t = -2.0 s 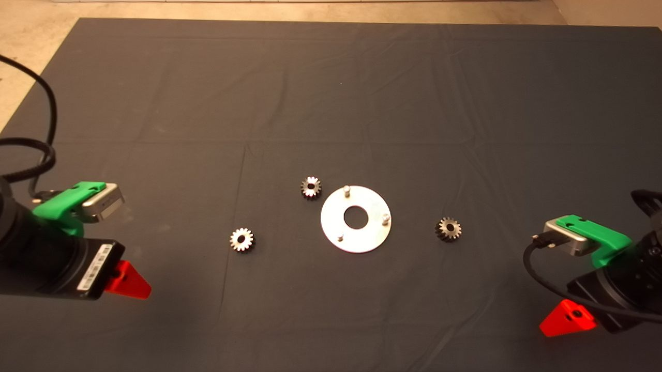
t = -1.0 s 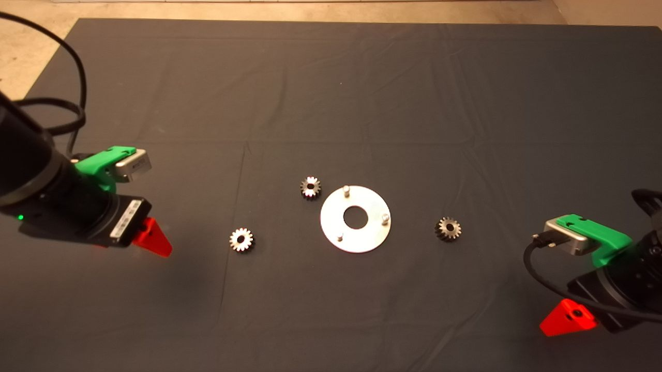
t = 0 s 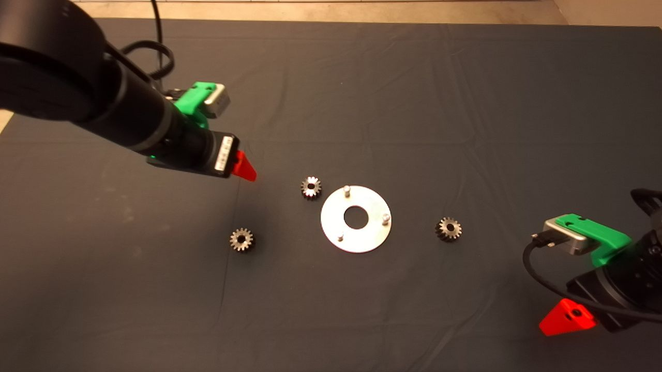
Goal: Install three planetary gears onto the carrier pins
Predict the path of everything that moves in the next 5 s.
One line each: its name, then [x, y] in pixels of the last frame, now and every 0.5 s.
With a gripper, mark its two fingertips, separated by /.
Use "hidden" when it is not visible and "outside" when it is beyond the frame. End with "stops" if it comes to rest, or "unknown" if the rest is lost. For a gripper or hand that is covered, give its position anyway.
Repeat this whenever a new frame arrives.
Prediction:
robot's left gripper: [206, 171]/[248, 175] [255, 186]/[293, 190] [283, 179]/[320, 184] [290, 188]/[326, 191] [299, 189]/[335, 193] [297, 198]/[331, 204] [293, 191]/[327, 199] [295, 189]/[329, 198] [290, 186]/[323, 193] [289, 188]/[321, 196] [296, 185]/[327, 193]

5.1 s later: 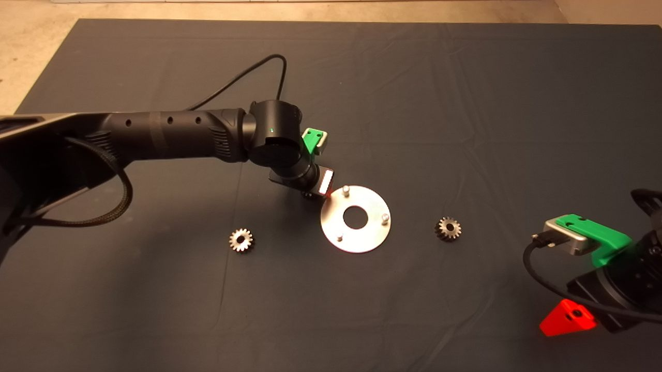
small metal gear: [311, 188] [311, 188] [311, 188] [311, 188] [311, 188] [310, 188] [310, 184] [312, 179] [315, 175] [323, 175] [331, 175]
robot's left gripper: [296, 185]/[326, 193] [297, 186]/[323, 192] [299, 186]/[321, 192] [302, 187]/[320, 191] [304, 187]/[319, 191] [305, 188]/[318, 192] [298, 189]/[311, 193] [304, 165]/[319, 170] [322, 175]/[337, 179] [329, 176]/[344, 179] [329, 175]/[344, 178]

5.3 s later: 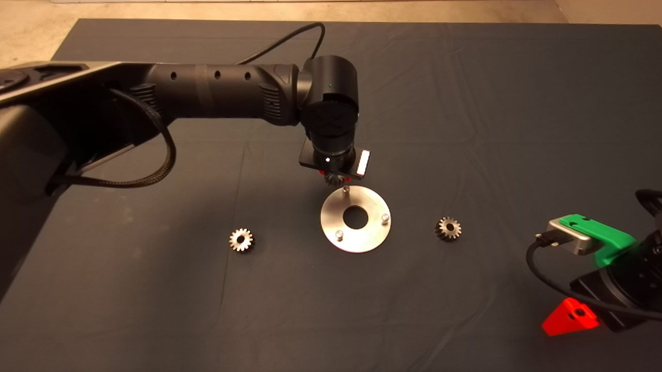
small metal gear: [335, 176] [336, 176] [337, 177] [338, 178] [339, 181] stops
robot's left gripper: [330, 175]/[345, 178] [331, 175]/[346, 178] [333, 176]/[348, 179] [333, 177]/[348, 179] [337, 178]/[352, 180] [337, 184]/[352, 186] [338, 184]/[353, 186] [338, 184]/[353, 187] [339, 183]/[354, 186] [340, 181]/[354, 183] [341, 188]/[356, 190]

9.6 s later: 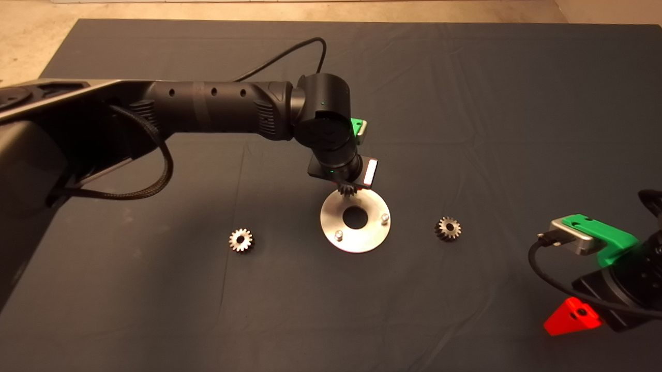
robot's left gripper: [343, 184]/[357, 186] [341, 183]/[356, 186] [340, 183]/[355, 185] [341, 185]/[355, 188] [341, 185]/[356, 188] [339, 183]/[353, 186] [339, 184]/[354, 187] [340, 185]/[354, 189] [340, 185]/[354, 189] [338, 184]/[356, 189] [326, 187]/[349, 193]

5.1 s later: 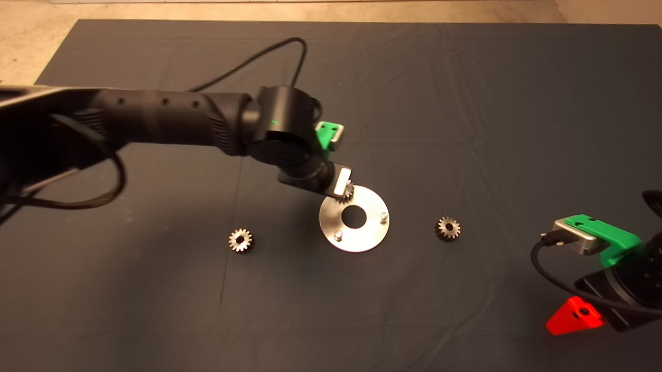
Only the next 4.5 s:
robot's left gripper: [311, 186]/[337, 192] [234, 201]/[268, 204] [214, 215]/[254, 217] [206, 224]/[250, 224] [205, 225]/[249, 225] [207, 221]/[249, 222] [211, 235]/[253, 235] [220, 248]/[261, 247] [221, 249]/[262, 249] [227, 245]/[265, 244]

